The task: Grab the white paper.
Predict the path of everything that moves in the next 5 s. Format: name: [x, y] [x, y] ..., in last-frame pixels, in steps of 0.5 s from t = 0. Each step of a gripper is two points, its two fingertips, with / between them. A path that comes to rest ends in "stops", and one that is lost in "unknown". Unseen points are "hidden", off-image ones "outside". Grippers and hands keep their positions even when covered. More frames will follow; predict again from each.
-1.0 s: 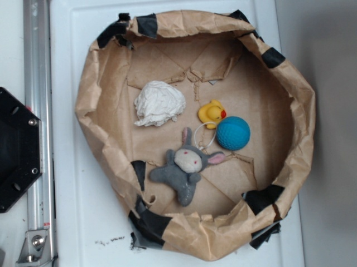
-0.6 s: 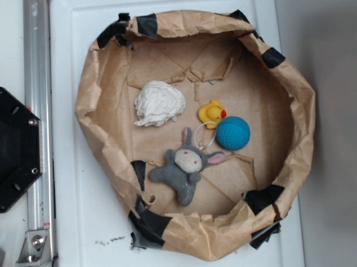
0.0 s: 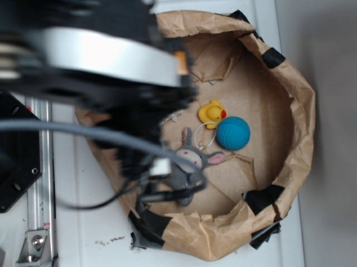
crumpled white paper: [160, 103] [161, 103] [167, 99] [169, 97] [169, 97] hidden [169, 97] [169, 97] [169, 97] hidden hidden
robot's right gripper: [142, 72]/[151, 149] [175, 73]/[174, 128] [140, 64]/[140, 107] [146, 84]/[149, 104] [184, 88]/[188, 106] [164, 77]/[168, 107] [144, 47]/[146, 105] [181, 50]/[167, 100] [194, 55]/[176, 100] [183, 64]/[172, 95] [177, 66]/[169, 98]

